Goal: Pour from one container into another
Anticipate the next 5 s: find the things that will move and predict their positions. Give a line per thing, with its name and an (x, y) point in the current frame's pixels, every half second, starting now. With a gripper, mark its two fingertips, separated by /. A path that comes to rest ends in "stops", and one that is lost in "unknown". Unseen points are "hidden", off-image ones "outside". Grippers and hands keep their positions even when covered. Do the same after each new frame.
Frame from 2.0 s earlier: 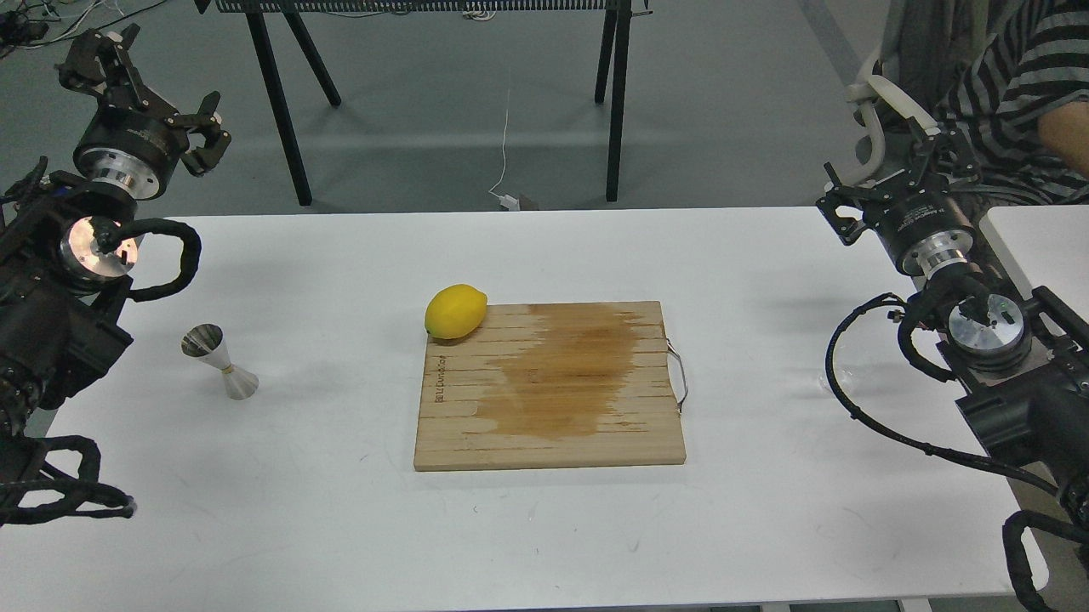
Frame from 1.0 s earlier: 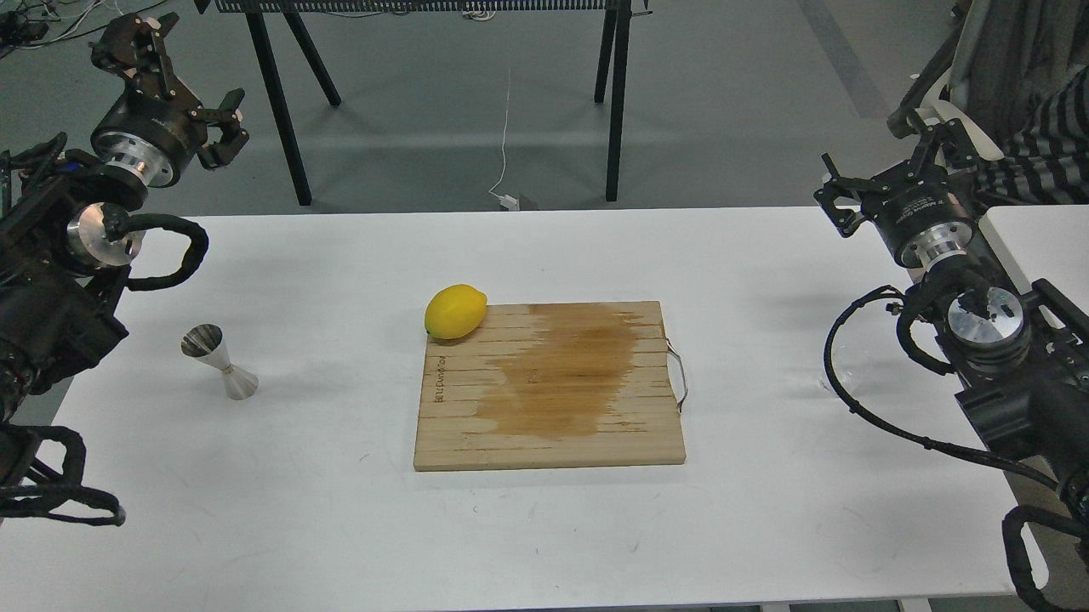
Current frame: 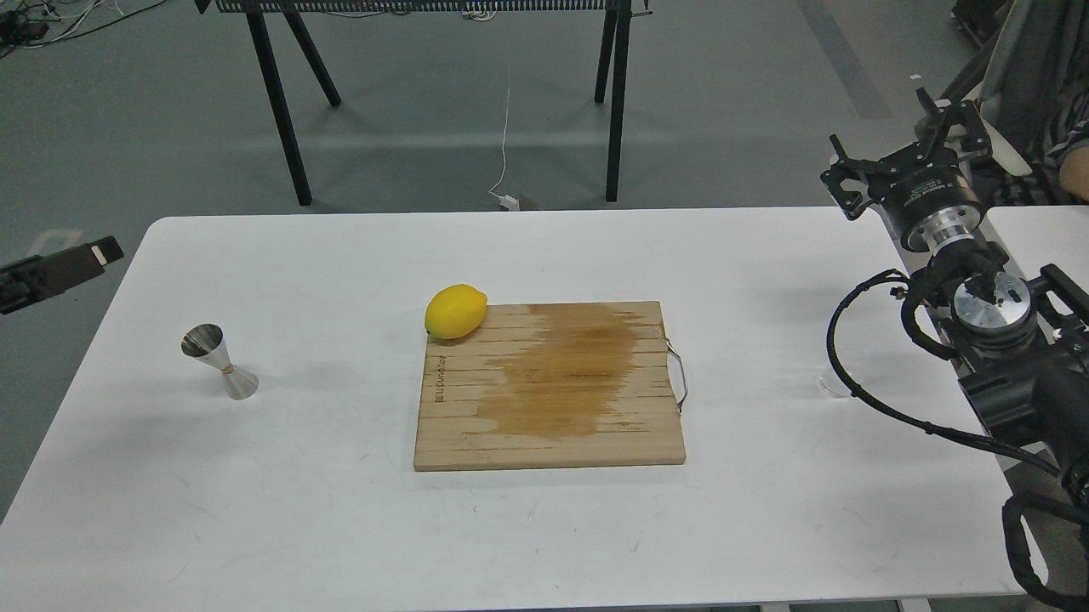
steel jigger: (220, 362) (220, 362) (220, 362) (220, 362) (220, 362) (220, 362) (215, 362) (201, 346) (172, 269) (262, 200) (472, 236)
robot's left gripper: (112, 249)/(45, 268) (148, 336)/(76, 336) (182, 380)/(113, 383) (229, 386)/(164, 389) (244, 374)/(181, 381) (243, 363)/(181, 371) (240, 354)/(199, 359) (220, 357)/(220, 357) (187, 306)/(187, 306) (275, 149)/(275, 149) (514, 255)/(514, 255)

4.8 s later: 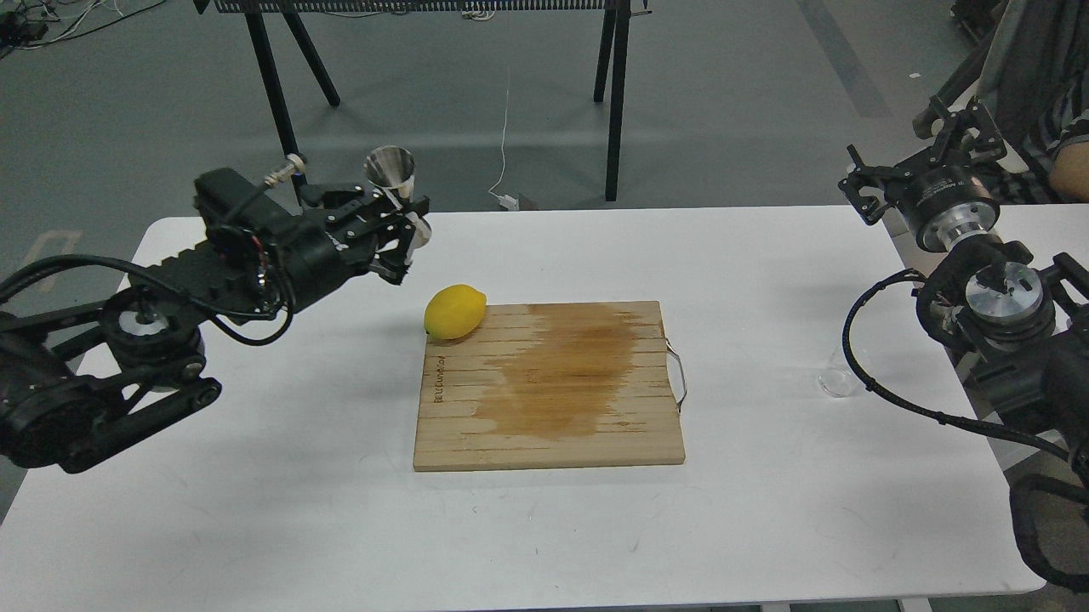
steel jigger: (400, 197) (593, 302) (678, 343) (622, 335) (607, 356) (592, 377) (597, 378) stops
robot's left gripper: (437, 212)/(437, 212) (601, 308)/(601, 308) (690, 354)/(690, 354) (629, 343)/(629, 343) (617, 380)/(617, 380) (622, 393)/(602, 371) (635, 404)/(592, 356) (641, 403)/(597, 351) (642, 409)/(598, 357) (659, 414)/(615, 360) (657, 412)/(612, 359)
robot's right gripper: (935, 101)/(857, 145) (939, 83)/(860, 128) (945, 66)/(864, 112) (950, 63)/(868, 109) (952, 62)/(869, 108) (958, 61)/(875, 107) (961, 61)/(878, 106) (963, 57)/(879, 103) stops

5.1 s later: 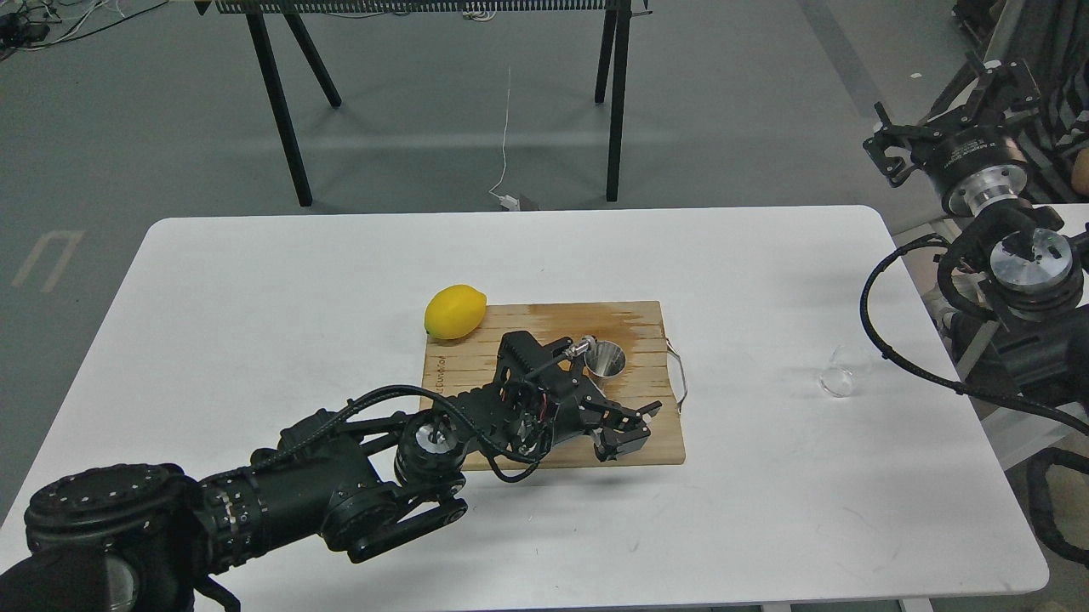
robot's left gripper: (656, 411)/(612, 357) (635, 401)/(591, 349) (619, 398)/(576, 346) (587, 407)/(544, 356) (508, 368)/(462, 320) (378, 214)/(316, 188) (205, 16)/(204, 85) (201, 11)/(249, 88) (207, 15)/(253, 92) (203, 12)/(250, 89) (184, 3)/(234, 80)
robot's right gripper: (970, 56)/(885, 102) (972, 55)/(887, 101) (977, 53)/(891, 100) (977, 54)/(891, 101) (977, 56)/(891, 103) (971, 56)/(887, 103) (945, 63)/(866, 115) (943, 51)/(865, 118) (1004, 204)/(922, 258) (978, 348)/(893, 362) (916, 385)/(840, 387)

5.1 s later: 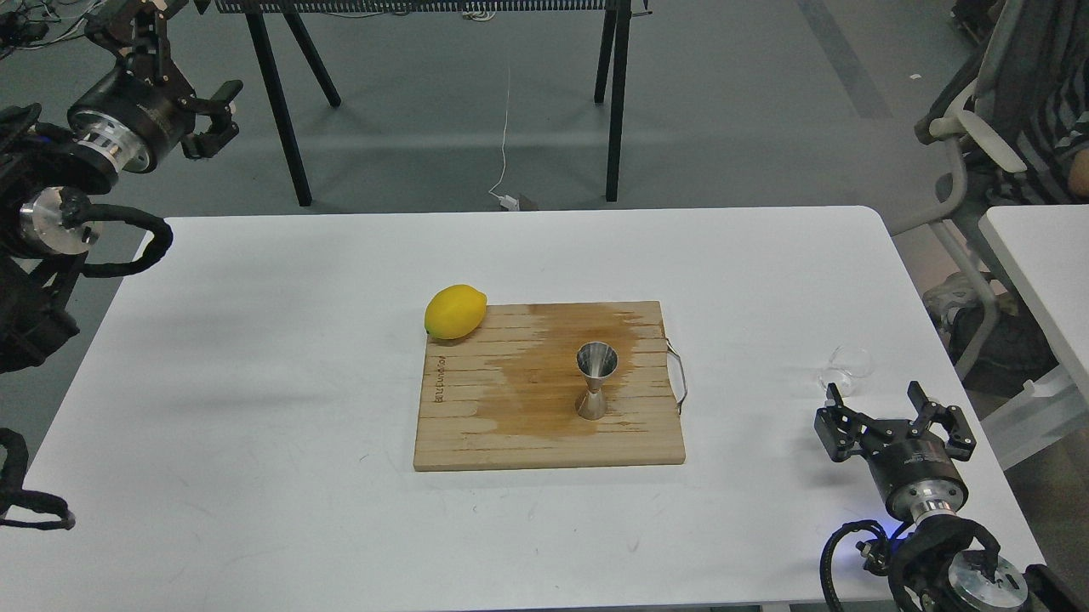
small clear glass cup: (842, 372) (842, 372) (842, 372) (842, 372) (837, 370) (831, 358) (783, 309) (747, 256) (700, 271) (649, 285) (630, 285)
robot's left gripper: (183, 2)/(234, 80) outside/(235, 75) outside/(235, 76) outside/(230, 74) outside/(225, 67) outside/(217, 61) outside/(212, 47) outside/(209, 44) outside/(199, 42) stops
robot's right gripper: (909, 386)/(834, 386) (903, 366)/(831, 361) (895, 369)/(825, 365) (869, 369)/(806, 368) (843, 365)/(812, 365) (831, 350)/(818, 351) (778, 296)/(764, 299) (745, 238)/(733, 248) (693, 261)/(682, 271) (649, 273)/(640, 286) (628, 268)/(622, 281)

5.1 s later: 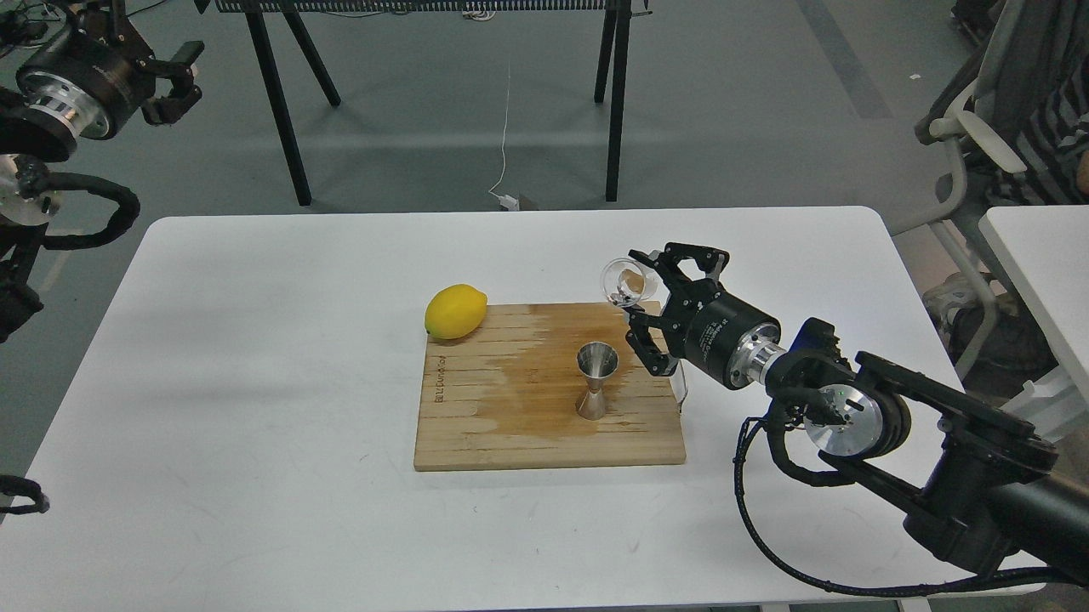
small clear glass cup: (628, 284) (620, 296) (614, 307) (613, 317) (609, 324) (605, 327) (602, 327) (602, 324) stops
robot's right gripper: (628, 265)/(622, 279) (609, 281)/(605, 295) (608, 284)/(606, 299) (611, 293)/(609, 308) (606, 302)/(606, 316) (600, 303)/(602, 316) (597, 300)/(600, 313) (597, 297)/(602, 308) (597, 292)/(602, 302) (589, 293)/(595, 302) (588, 297)/(595, 305)

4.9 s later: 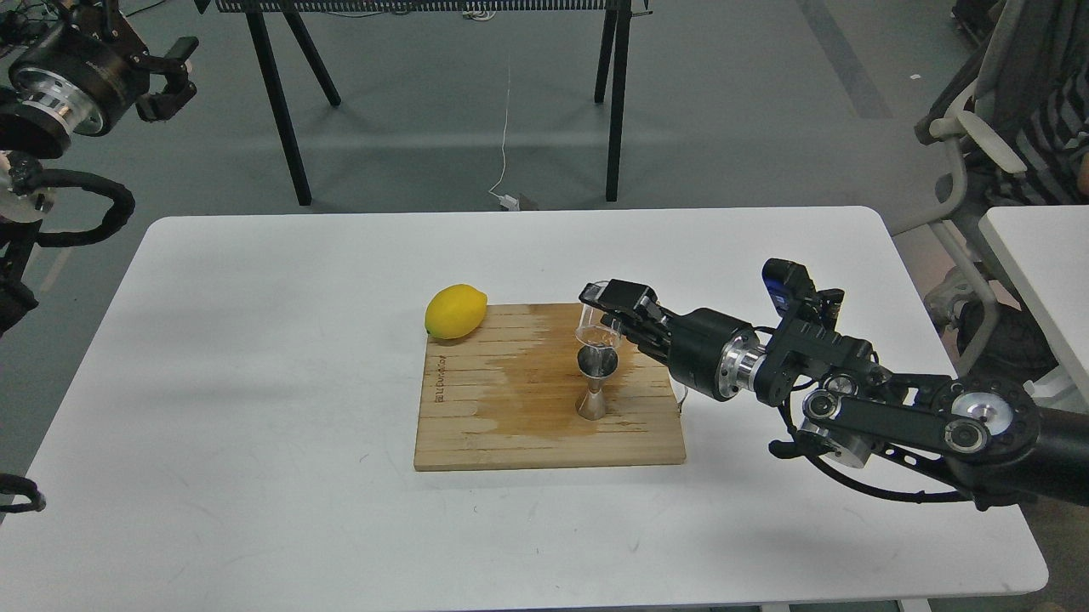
small clear glass cup: (599, 318) (598, 314) (612, 302) (657, 271) (738, 234) (792, 282) (846, 330) (863, 358) (855, 355) (846, 361) (844, 362)
robot's left gripper: outside/(188, 37) outside/(183, 35) outside/(178, 34) outside/(174, 32) outside/(173, 22) outside/(151, 19) stops
robot's right gripper: (590, 298)/(596, 306) (586, 294)/(593, 301) (588, 293)/(594, 300) (632, 252)/(636, 262) (768, 203)/(756, 215) (884, 227)/(867, 230) (868, 333)/(853, 332) (866, 354)/(852, 352) (854, 356)/(840, 354) (872, 372)/(809, 362) (872, 370)/(806, 357)

